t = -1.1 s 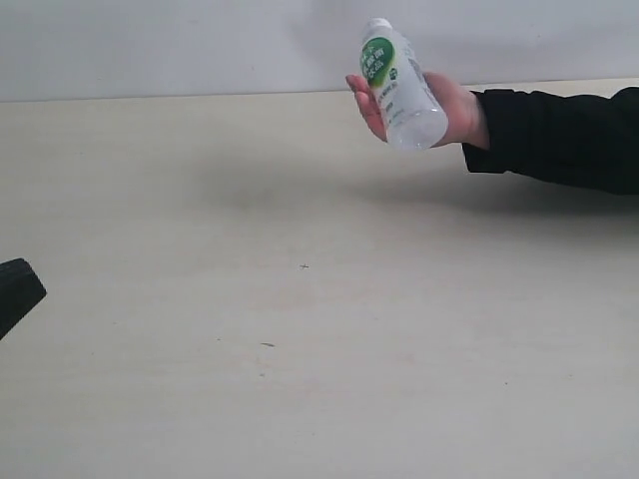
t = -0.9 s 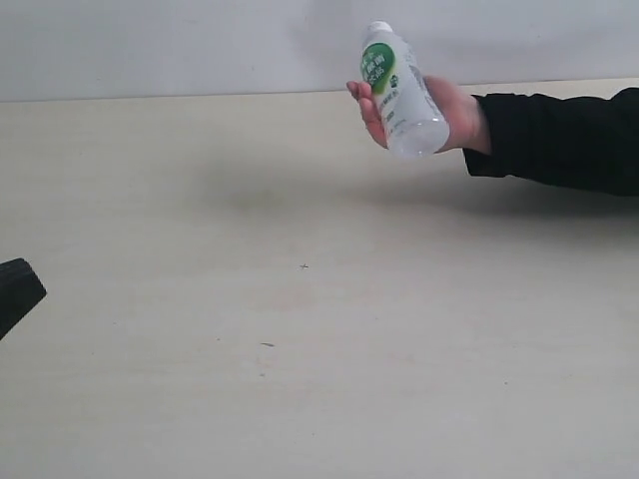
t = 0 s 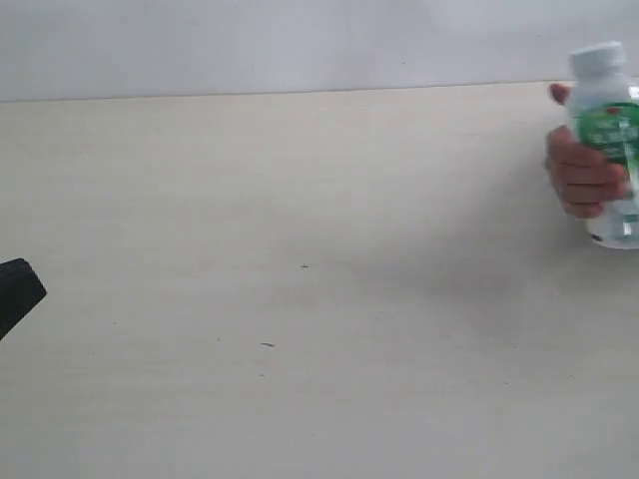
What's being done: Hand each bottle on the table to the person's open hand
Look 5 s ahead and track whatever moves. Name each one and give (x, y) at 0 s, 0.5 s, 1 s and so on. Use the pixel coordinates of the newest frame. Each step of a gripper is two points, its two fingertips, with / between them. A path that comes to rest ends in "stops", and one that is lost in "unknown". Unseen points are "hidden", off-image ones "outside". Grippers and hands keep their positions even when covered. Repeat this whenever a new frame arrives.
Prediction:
robot's left gripper: (30, 284)/(32, 287) (30, 284)/(32, 287) (30, 284)/(32, 287) (30, 284)/(32, 287) (30, 284)/(32, 287) (30, 284)/(32, 287) (30, 284)/(32, 287) (30, 284)/(32, 287) outside outside outside
robot's right gripper: outside (573, 164)/(573, 164) (581, 168)/(581, 168) (611, 183)/(611, 183) outside outside outside outside stops

